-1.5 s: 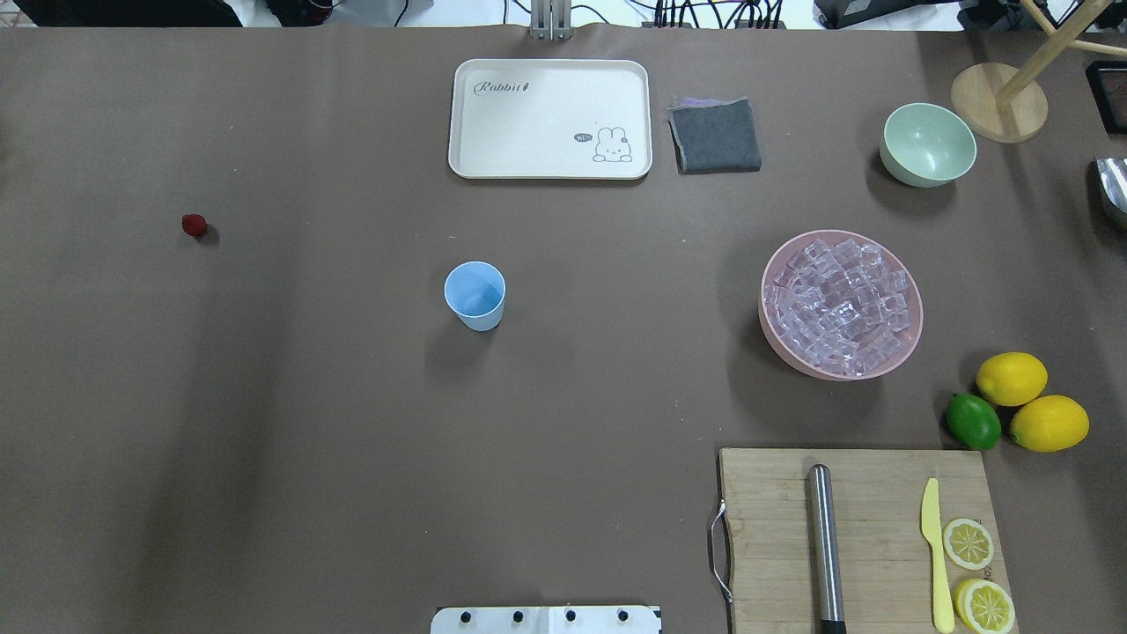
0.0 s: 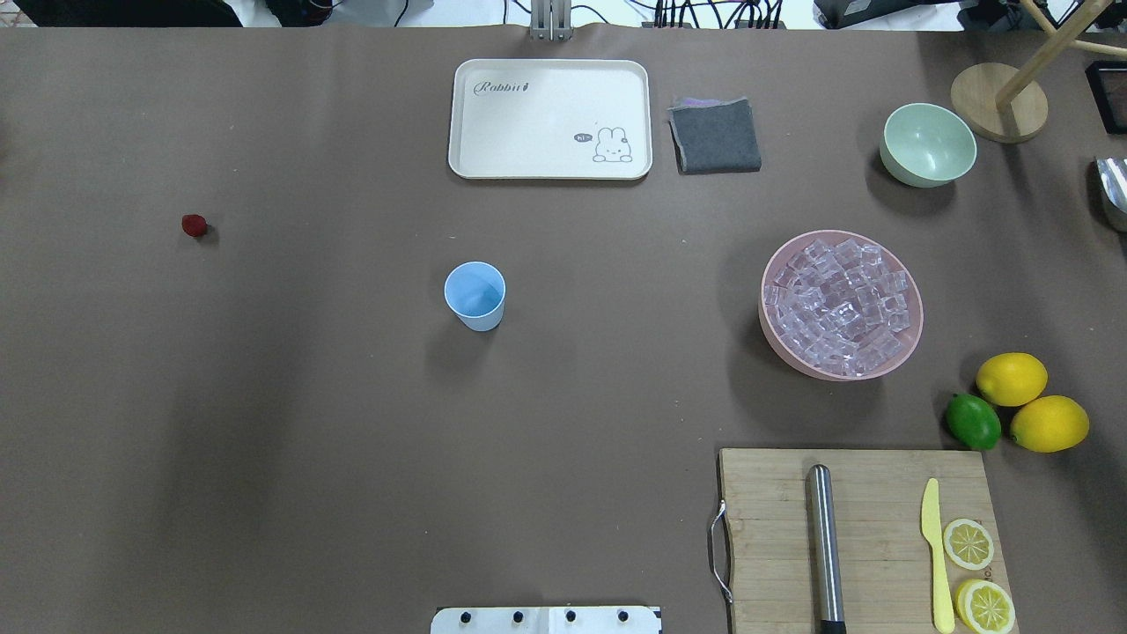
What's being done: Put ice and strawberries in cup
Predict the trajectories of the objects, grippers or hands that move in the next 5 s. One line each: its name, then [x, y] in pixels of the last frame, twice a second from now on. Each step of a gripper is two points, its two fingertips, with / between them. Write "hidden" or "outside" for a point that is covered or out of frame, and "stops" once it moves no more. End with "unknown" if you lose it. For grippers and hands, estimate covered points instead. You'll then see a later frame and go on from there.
clear ice cube: [847, 347] [847, 347] [847, 347] [847, 347] [847, 347] [847, 347] [847, 347] [849, 348] [836, 334] [813, 308] [727, 276]
robot's left gripper: outside outside/[10, 221] [16, 216]/[71, 228] [31, 205]/[86, 219] [35, 200]/[91, 214] [39, 202]/[95, 216] [43, 205]/[98, 219] [46, 206]/[102, 220] [48, 206]/[104, 221] stops
robot's right gripper: outside [1052, 203]/[1125, 207] [928, 234]/[1002, 242] [872, 267]/[940, 276] [833, 309]/[896, 313] [818, 337]/[888, 337] [818, 344]/[879, 343] [834, 345]/[862, 344] [845, 334]/[862, 334] [823, 312]/[840, 313] [720, 267]/[738, 270]

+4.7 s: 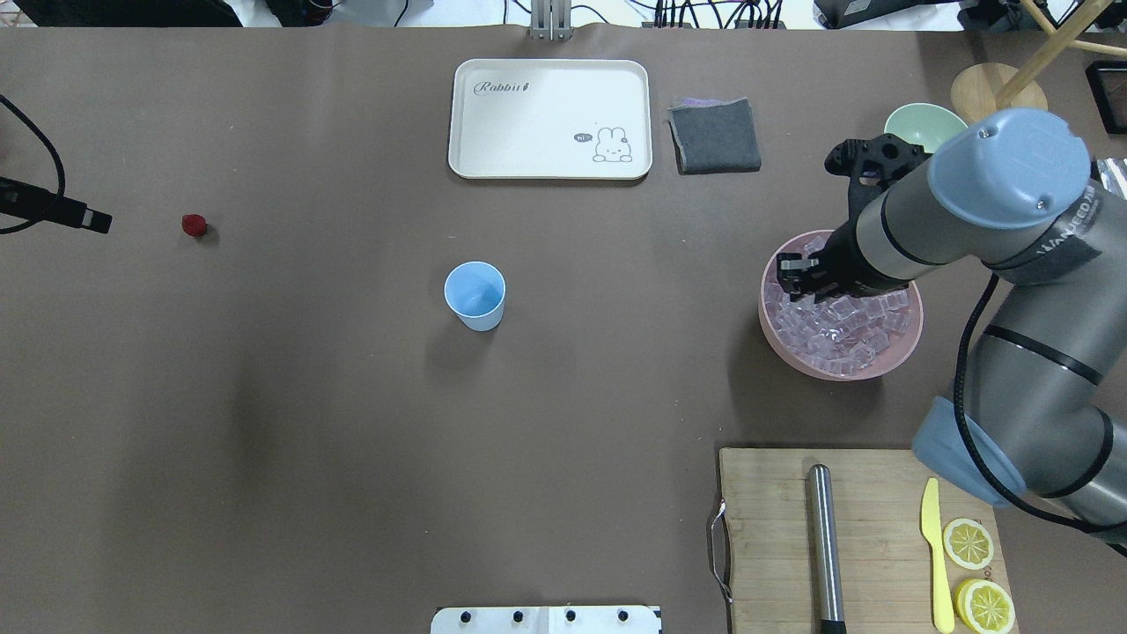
clear ice cube: [805, 299] [686, 270] [563, 261] hidden hidden hidden [482, 301] stops
robot's left gripper: [51, 209]/[107, 224] [55, 211]/[110, 226] [55, 211]/[111, 226] [53, 214]/[108, 229] [52, 215]/[108, 229] [51, 215]/[107, 230] [29, 212]/[85, 228] [16, 205]/[72, 223] [20, 200]/[76, 219] stops
robot's right gripper: [794, 295]/[812, 296] [680, 260]/[698, 265] [550, 248]/[567, 255] [478, 246]/[493, 254] [464, 269]/[481, 278] [471, 252]/[534, 281] [633, 240]/[706, 257] [765, 224]/[837, 228] [812, 231]/[873, 232] [814, 253]/[862, 253] [806, 268]/[850, 267]

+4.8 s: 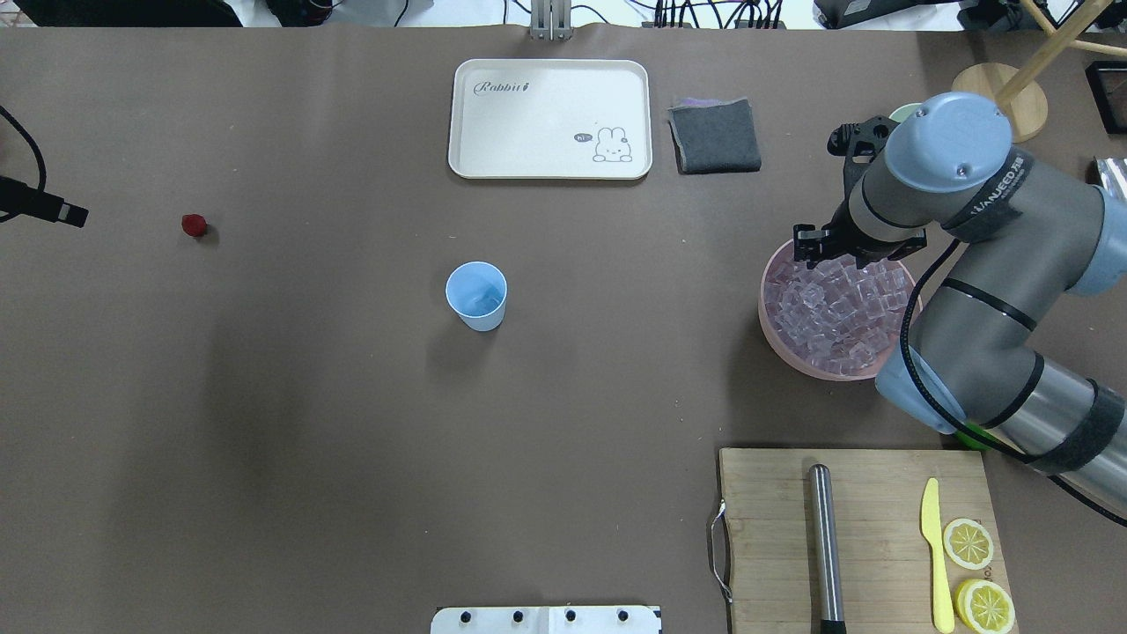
clear ice cube: [821, 261] hidden [822, 259] [819, 248] hidden hidden hidden hidden [488, 303] stops
robot's right gripper: [809, 261]/[856, 261] [807, 271]/[845, 270] [820, 261]/[844, 260] [805, 246]/[830, 247] [661, 256]/[685, 264] [512, 266]/[535, 277] [474, 267]/[495, 278] [453, 264]/[504, 290] [508, 235]/[570, 266] [654, 227]/[722, 239] [748, 249]/[822, 252]

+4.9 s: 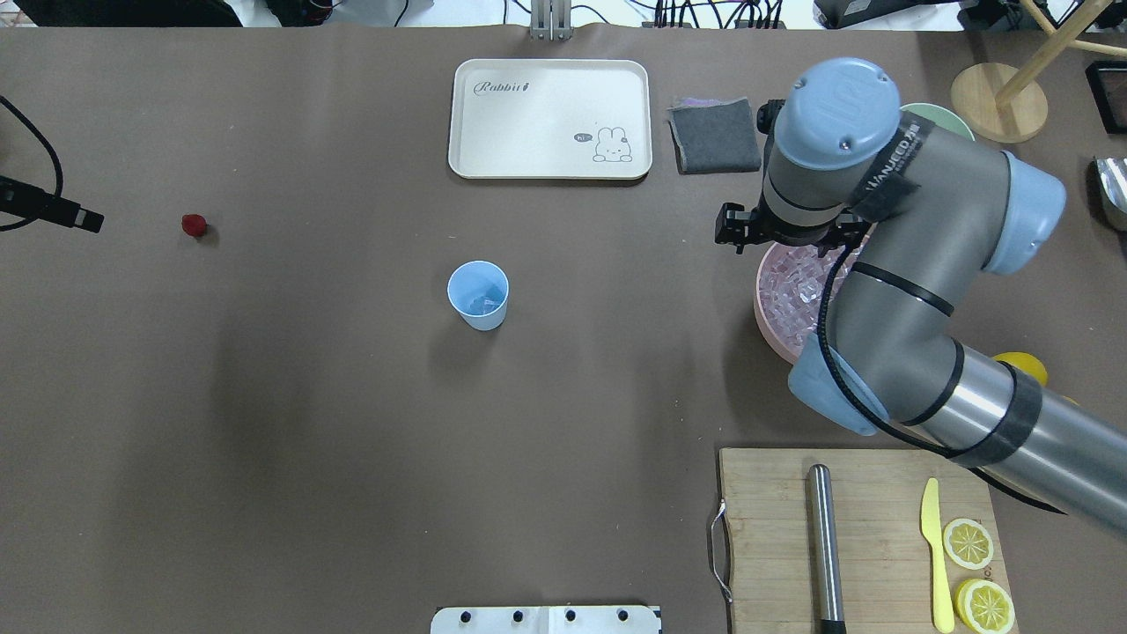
clear ice cube: [806, 291] [806, 291] [806, 291] [806, 291] hidden hidden hidden [806, 294] [806, 295] [797, 289] [761, 258]
robot's right gripper: [742, 247]/[816, 250] [775, 267]/[839, 259] [783, 286]/[843, 263] [782, 297]/[838, 275] [787, 302]/[832, 284] [790, 305]/[832, 288] [793, 300]/[822, 288] [801, 292]/[828, 279] [798, 294]/[825, 281] [801, 291]/[818, 283] [760, 257]/[780, 255]

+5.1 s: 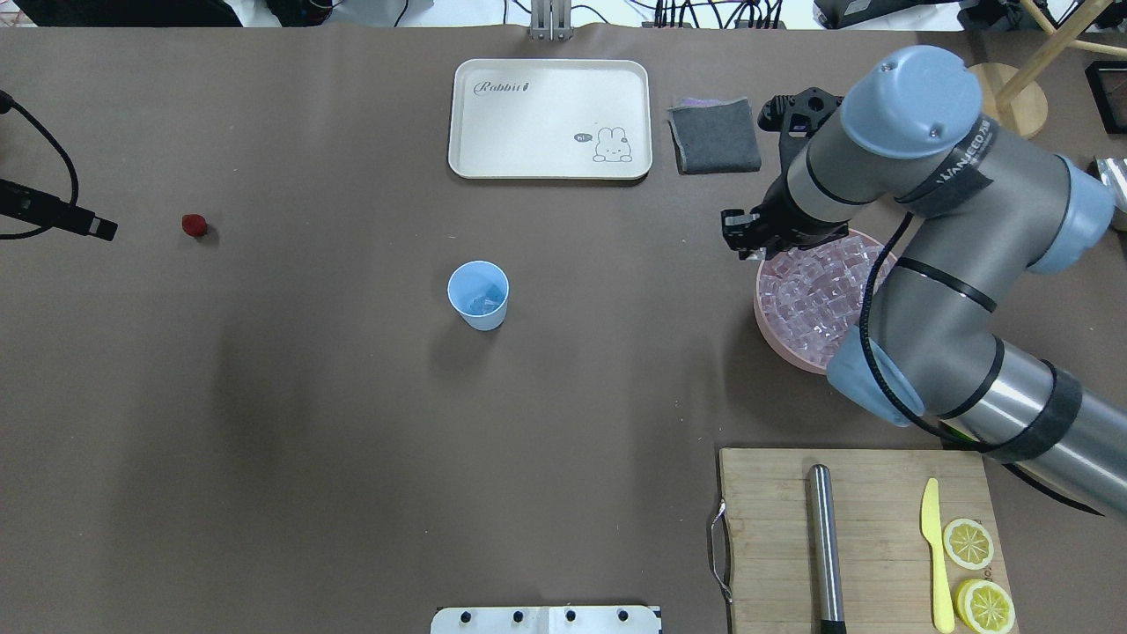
clear ice cube: [755, 254] hidden hidden hidden hidden [477, 291] stops
robot's left gripper: [57, 213]/[110, 231] [62, 214]/[116, 232] [62, 215]/[116, 232] [63, 215]/[117, 232] [63, 213]/[117, 231] [89, 189]/[141, 208] [116, 171]/[167, 190] [109, 178]/[162, 194] [106, 176]/[161, 191] [133, 176]/[191, 196] [151, 193]/[205, 215]
robot's right gripper: [741, 253]/[762, 253] [587, 260]/[607, 267] [481, 258]/[500, 268] [467, 273]/[494, 287] [469, 270]/[531, 300] [623, 243]/[691, 262] [858, 203]/[936, 195] outside outside outside outside

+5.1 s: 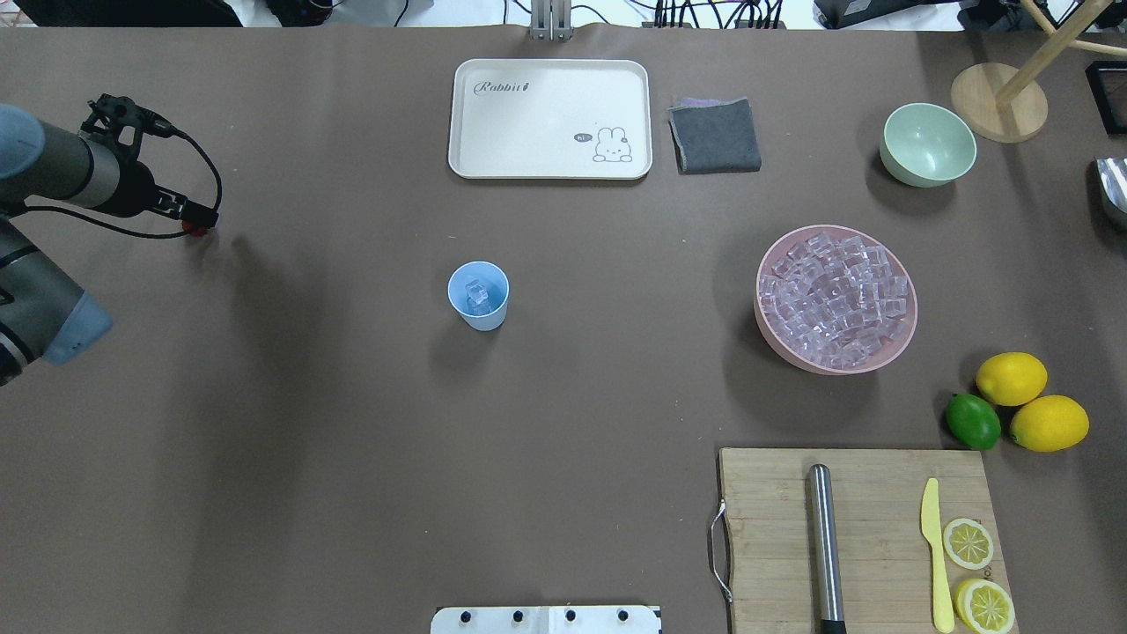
red strawberry: [194, 225] [194, 225] hidden hidden hidden [334, 218] [439, 245] [489, 259] [471, 259] [479, 280] [491, 301]
robot's left gripper: [151, 195]/[206, 217] [163, 202]/[205, 220] [166, 208]/[202, 223] [186, 213]/[207, 223] [209, 193]/[227, 199] [331, 214]/[349, 213] [466, 245]/[484, 240] [484, 257]/[502, 252] [462, 256]/[480, 250] [452, 262]/[483, 253] [436, 262]/[485, 247]

